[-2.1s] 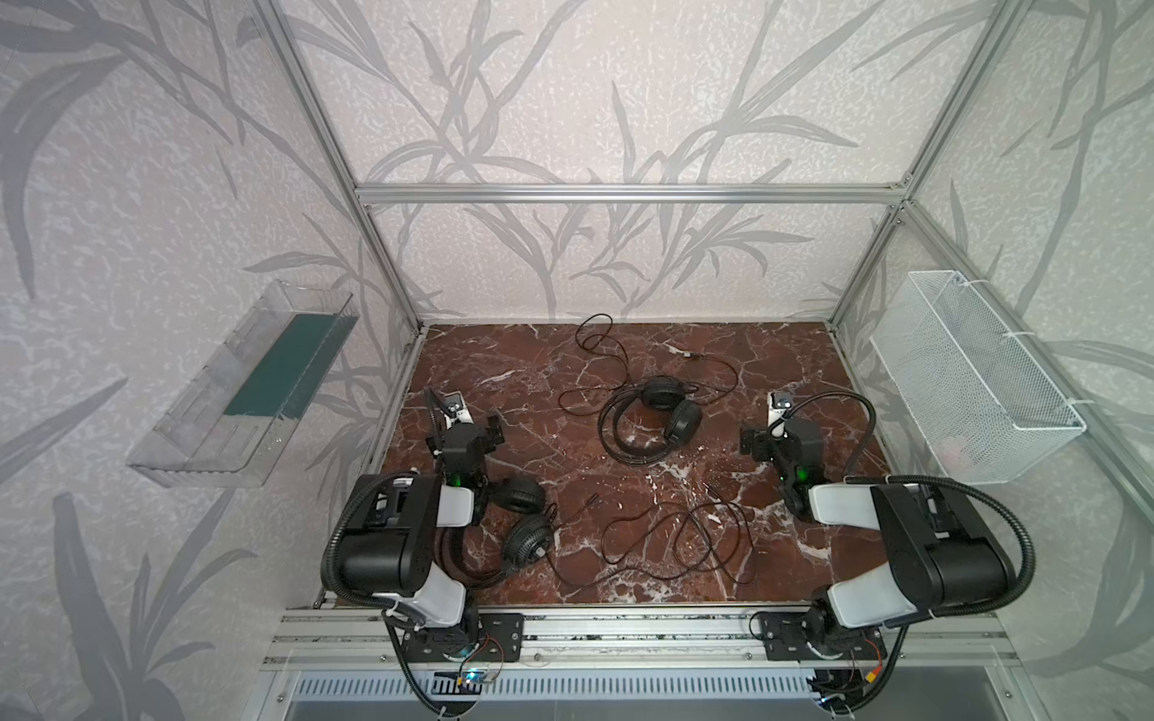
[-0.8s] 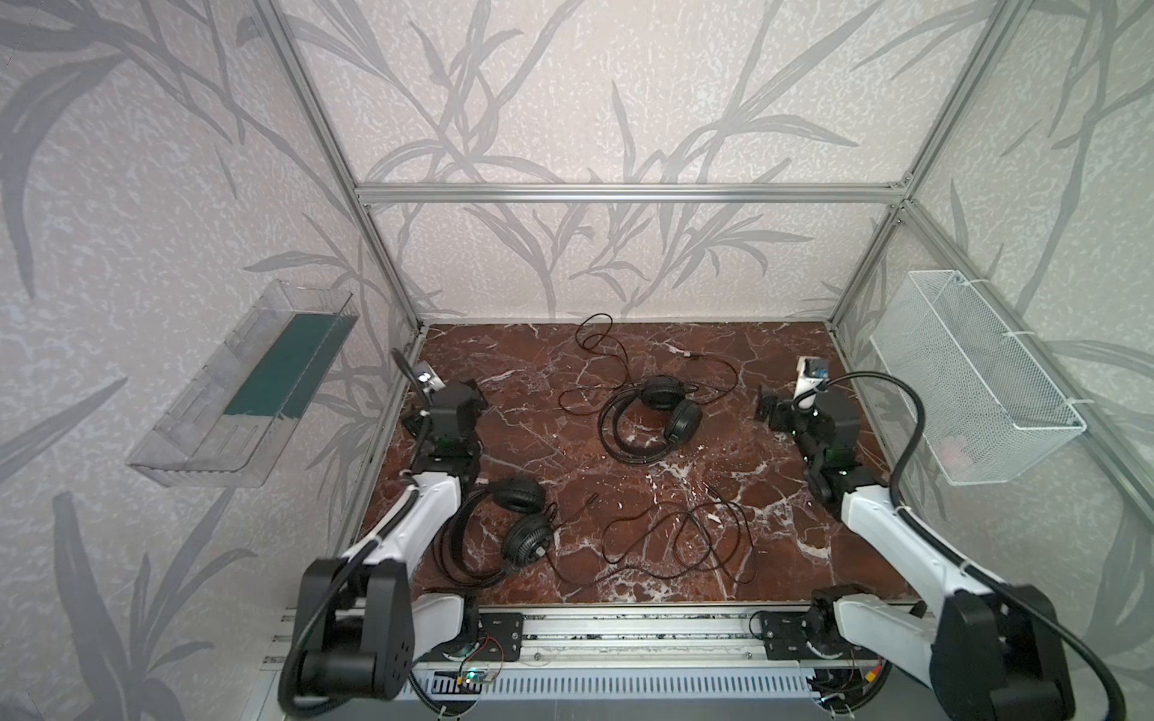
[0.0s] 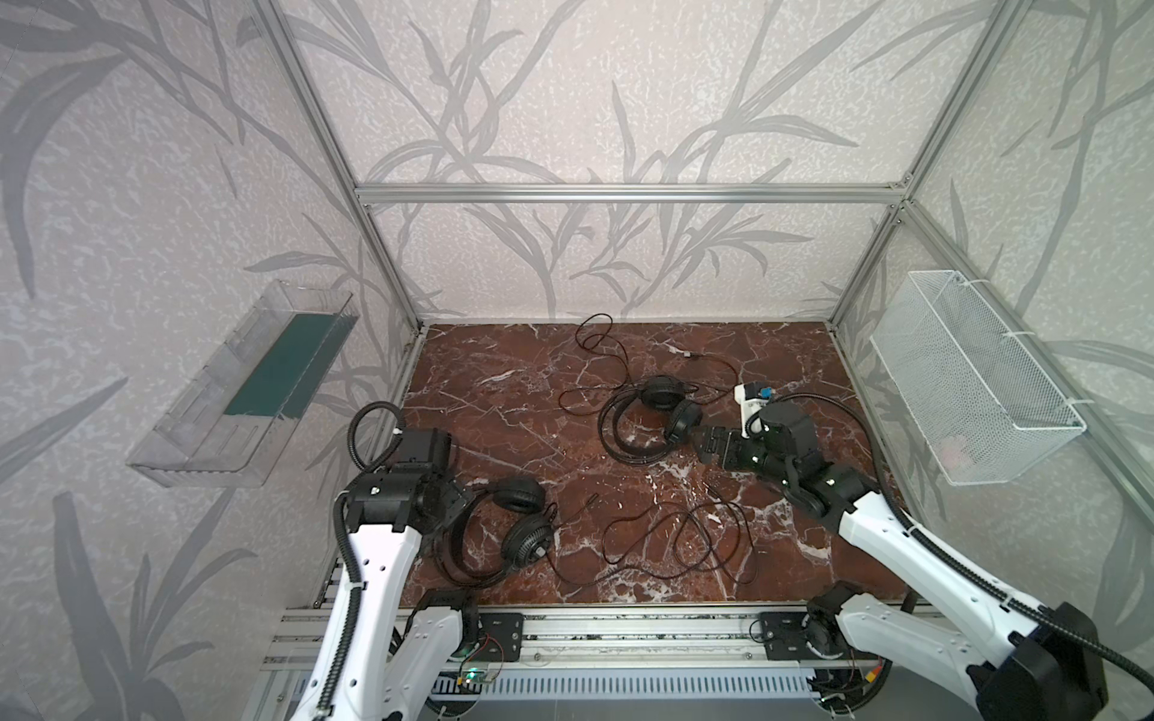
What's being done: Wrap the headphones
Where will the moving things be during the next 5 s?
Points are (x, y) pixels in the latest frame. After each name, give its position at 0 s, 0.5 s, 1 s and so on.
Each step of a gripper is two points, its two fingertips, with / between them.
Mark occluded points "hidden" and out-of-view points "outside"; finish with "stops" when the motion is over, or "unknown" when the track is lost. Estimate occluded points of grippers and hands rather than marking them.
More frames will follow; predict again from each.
black wired headset with microphone: (499, 530) (499, 530) (499, 530) (503, 534) (511, 537) (536, 512) (545, 478) (548, 467) stops
left gripper: (429, 512)/(472, 492) (453, 557)/(496, 525) (465, 568)/(503, 538) (472, 570)/(504, 545) (491, 558)/(517, 533) (526, 501)/(559, 478) (512, 470)/(546, 448) (502, 466)/(532, 442) (497, 475)/(522, 448) (491, 475)/(521, 453) (490, 476)/(523, 464)
right gripper: (698, 452)/(714, 427) (682, 494)/(680, 467) (676, 507)/(672, 480) (674, 513)/(668, 486) (674, 515)/(667, 487) (682, 517)/(674, 488) (692, 523)/(685, 493) (687, 533)/(679, 503) (676, 545)/(665, 516) (672, 551)/(661, 522) (676, 555)/(663, 526)

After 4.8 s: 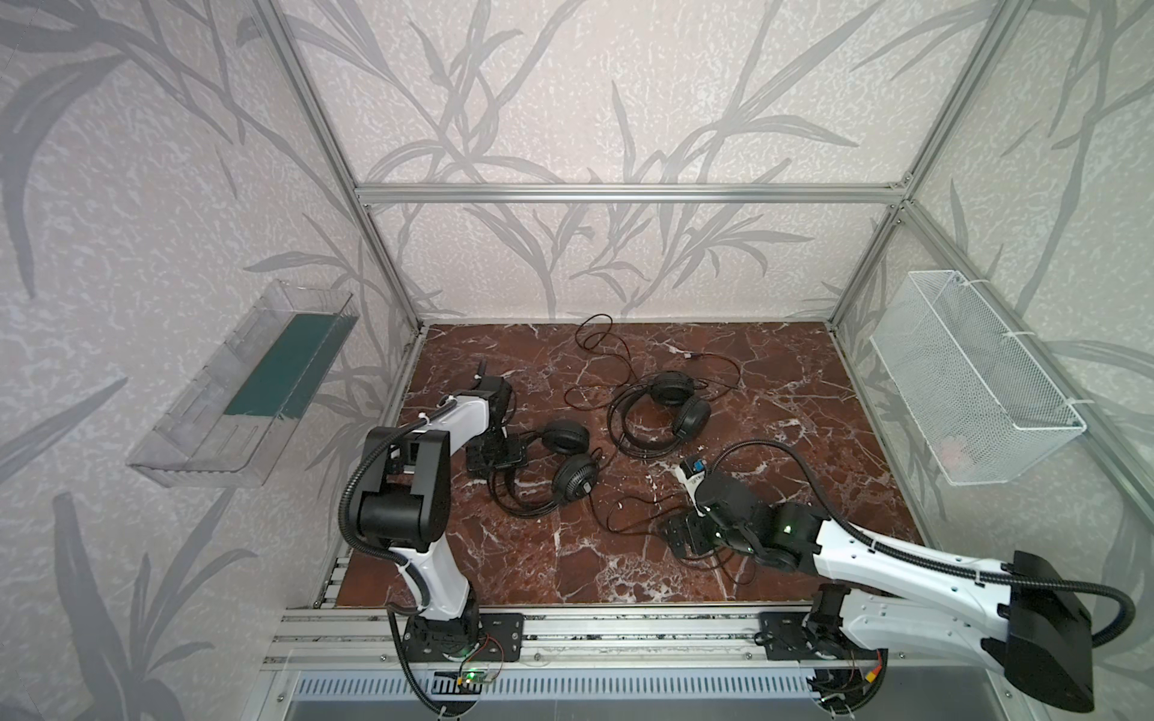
black wired headset with microphone: (548, 467) (554, 470) (556, 471) (558, 472) (559, 472) (559, 470) (559, 467) (557, 451) (556, 443) (574, 414) (576, 404)
left gripper: (487, 474)/(517, 456) (494, 479)/(530, 476) (497, 487)/(531, 481) (500, 495)/(531, 486) (501, 499)/(532, 488) (499, 492)/(530, 483) (498, 488)/(516, 479) (503, 474)/(503, 461) (493, 465)/(490, 452) (503, 437)/(500, 425) (499, 431)/(496, 418)
right gripper: (674, 553)/(662, 525) (678, 557)/(665, 528) (675, 556)/(663, 527) (672, 556)/(660, 527) (671, 555)/(658, 526) (669, 557)/(656, 528) (671, 557)/(658, 528) (673, 559)/(656, 528) (673, 547)/(653, 513) (674, 544)/(651, 514) (668, 510)/(656, 491)

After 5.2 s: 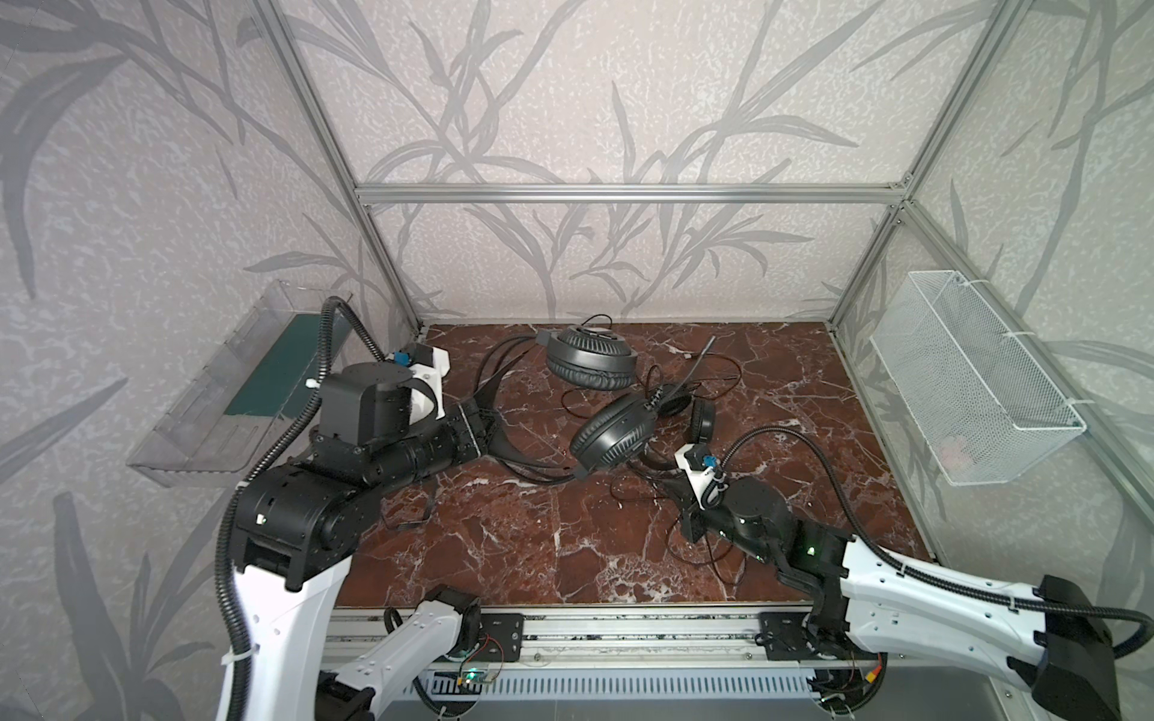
black wired headset with microphone: (575, 402) (550, 386) (572, 383) (577, 396) (574, 388) (573, 368) stops
left gripper: (496, 431)/(492, 418) (467, 431)/(462, 418) (497, 421)/(492, 408) (506, 429)/(502, 416) (502, 424)/(497, 412) (510, 420)/(505, 407) (515, 420)/(509, 407) (512, 419)/(506, 406) (502, 416)/(497, 404) stops
right gripper: (665, 492)/(658, 479) (662, 516)/(656, 505) (641, 554)/(635, 541) (629, 570)/(622, 558) (652, 568)/(645, 556) (683, 571)/(673, 553) (683, 565)/(667, 541) (686, 559)/(667, 532) (693, 557)/(674, 529) (696, 553)/(679, 527) (694, 544)/(683, 526)

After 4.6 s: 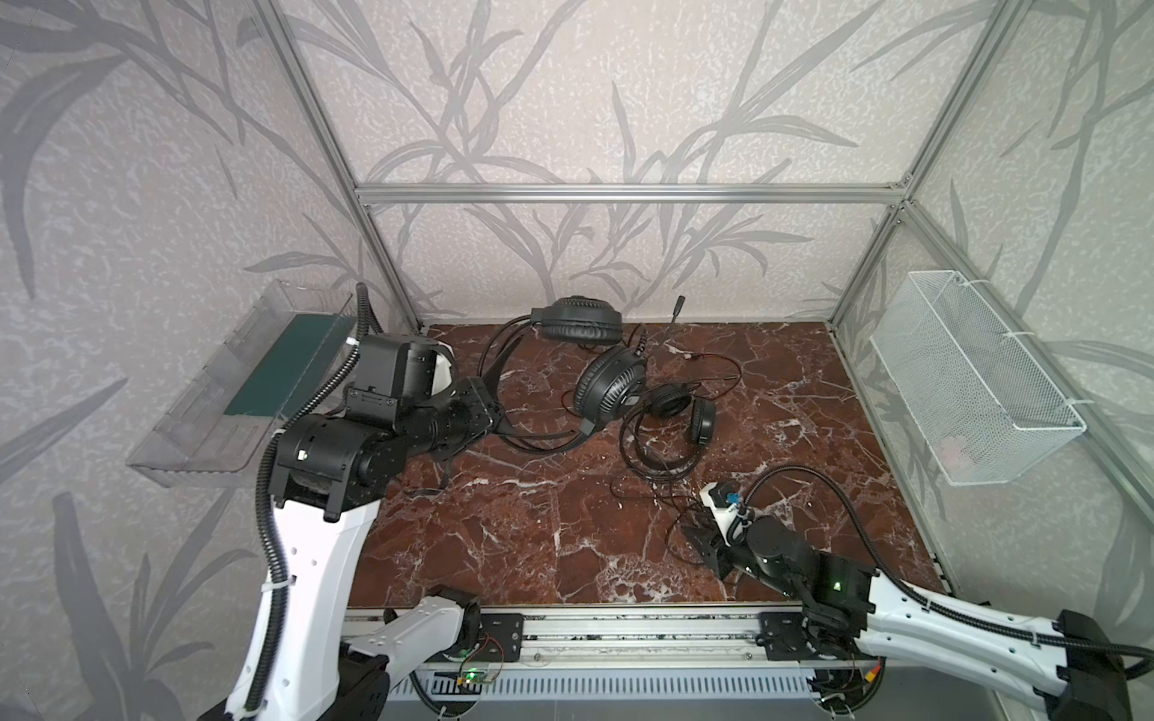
black wired headset with microphone: (572, 370) (573, 370) (576, 368) (583, 391) (589, 443) (598, 475) (600, 492) (606, 511) (618, 524) (626, 528) (627, 527)
left gripper: (499, 416)/(494, 404) (499, 414)/(494, 402) (505, 411)/(500, 398) (522, 427)/(519, 414) (532, 460)/(532, 447) (537, 476)/(538, 464) (533, 488)/(535, 475) (536, 502)/(538, 490) (546, 512)/(547, 499) (551, 512)/(551, 499) (554, 505)/(554, 492)
right gripper: (696, 550)/(682, 526) (694, 541)/(684, 525) (678, 551)/(671, 540) (631, 590)/(627, 579) (626, 570)/(623, 559) (655, 517)/(652, 506) (671, 494)/(667, 483) (671, 490)/(667, 479) (672, 481)/(668, 470) (679, 474)/(675, 463) (689, 474)/(687, 463)

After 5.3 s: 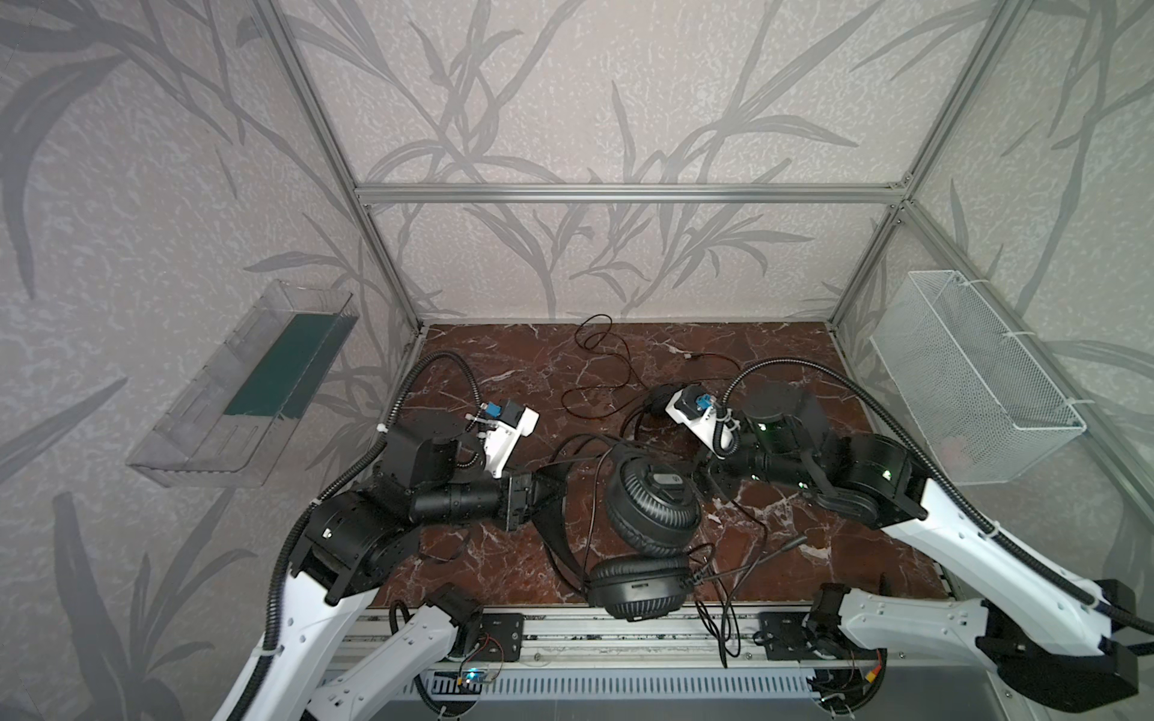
black wired headset with microphone: (627, 526) (627, 516) (631, 510) (633, 507) (634, 508) (629, 500) (623, 475) (618, 438) (612, 429) (606, 430) (597, 424)
left gripper: (555, 501)/(555, 488) (564, 499)/(564, 487) (570, 496)/(570, 483) (570, 494)/(570, 481) (568, 496)/(568, 483) (564, 493)/(564, 481) (559, 480)/(559, 468) (556, 460)/(556, 447) (554, 457)/(554, 444) (550, 460)/(550, 448) (541, 454)/(540, 442)
right gripper: (694, 474)/(692, 463) (689, 452)/(687, 443) (700, 436)/(700, 427) (699, 447)/(700, 439) (710, 449)/(712, 442) (740, 462)/(759, 434) (751, 489)/(783, 439) (699, 522)/(718, 474) (681, 518)/(692, 489) (703, 478)/(707, 471) (727, 434)/(732, 428)

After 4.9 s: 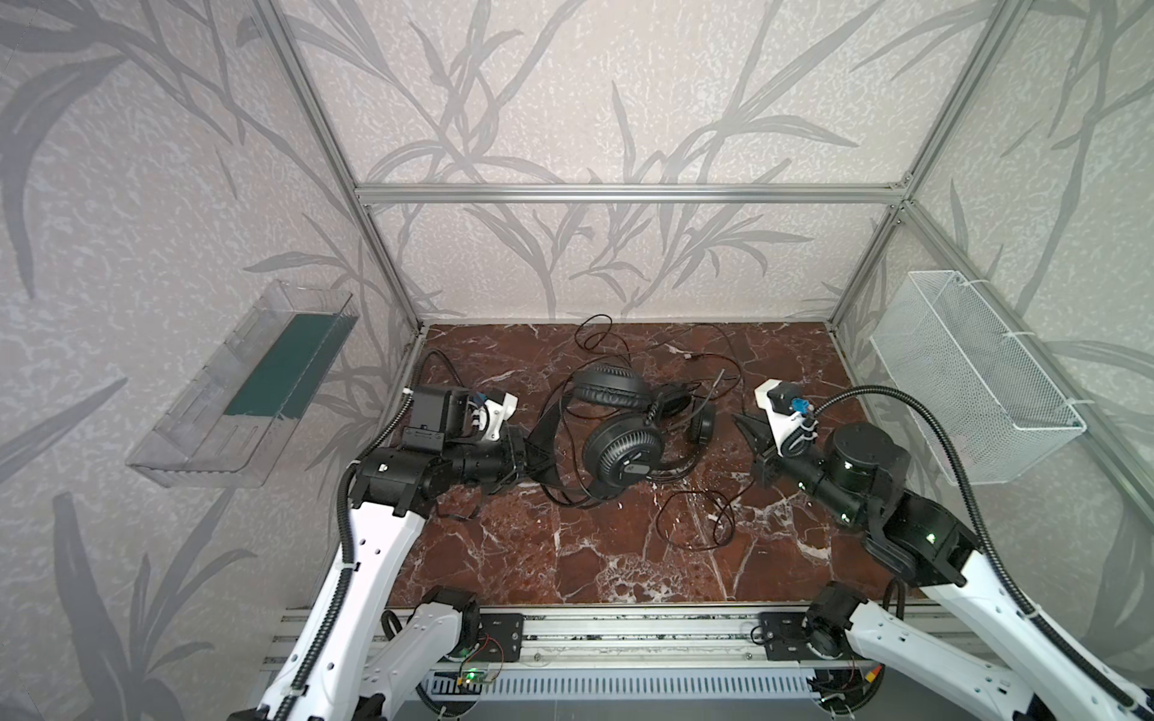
black wired headset with microphone: (600, 434) (582, 384) (573, 366) (546, 373) (536, 385) (552, 429) (569, 455) (585, 475) (599, 492) (611, 503) (615, 511)
left gripper: (545, 463)/(545, 451) (526, 418)/(523, 406) (514, 411)/(510, 398) (481, 409)/(478, 397) (484, 424)/(482, 412) (498, 449)/(499, 436) (513, 465)/(515, 453) (528, 479)/(529, 467) (540, 492)/(542, 479) (546, 499)/(548, 487) (548, 504)/(549, 492)
right gripper: (732, 422)/(738, 416) (705, 483)/(709, 476) (678, 553)/(680, 544) (691, 607)/(689, 597) (674, 621)/(671, 610) (666, 603)/(663, 593) (663, 568)/(660, 558) (660, 531)/(658, 520) (657, 493)/(655, 482) (651, 451)/(649, 440) (651, 433)/(648, 422)

